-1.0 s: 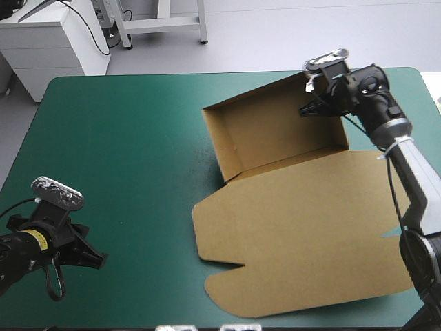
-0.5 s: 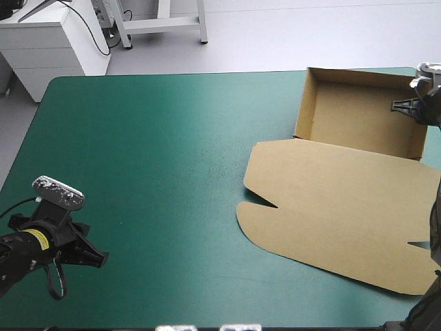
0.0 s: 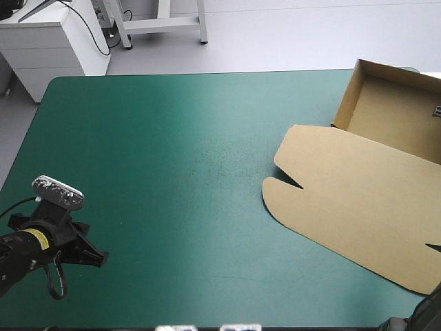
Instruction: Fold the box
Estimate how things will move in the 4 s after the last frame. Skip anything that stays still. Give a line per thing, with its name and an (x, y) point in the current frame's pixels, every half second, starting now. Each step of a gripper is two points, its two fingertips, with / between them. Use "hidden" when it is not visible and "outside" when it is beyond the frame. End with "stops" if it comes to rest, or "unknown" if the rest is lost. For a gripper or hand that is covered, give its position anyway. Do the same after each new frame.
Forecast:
brown cardboard box with open lid: (381, 181) (390, 179) stops
left gripper: (108, 252)/(102, 265) (109, 251)/(103, 265) (111, 245)/(105, 259) (112, 255)/(107, 269) (114, 273)/(108, 287) (116, 280)/(110, 295) (118, 284)/(112, 298) (118, 288)/(113, 302) (119, 293)/(114, 306)
right gripper: (433, 115)/(435, 108) outside (432, 87)/(427, 68) (389, 95)/(387, 81) (354, 164)/(352, 154) (346, 257)/(344, 246) (340, 297)/(337, 284) (337, 306)/(335, 294) (335, 314)/(332, 303)

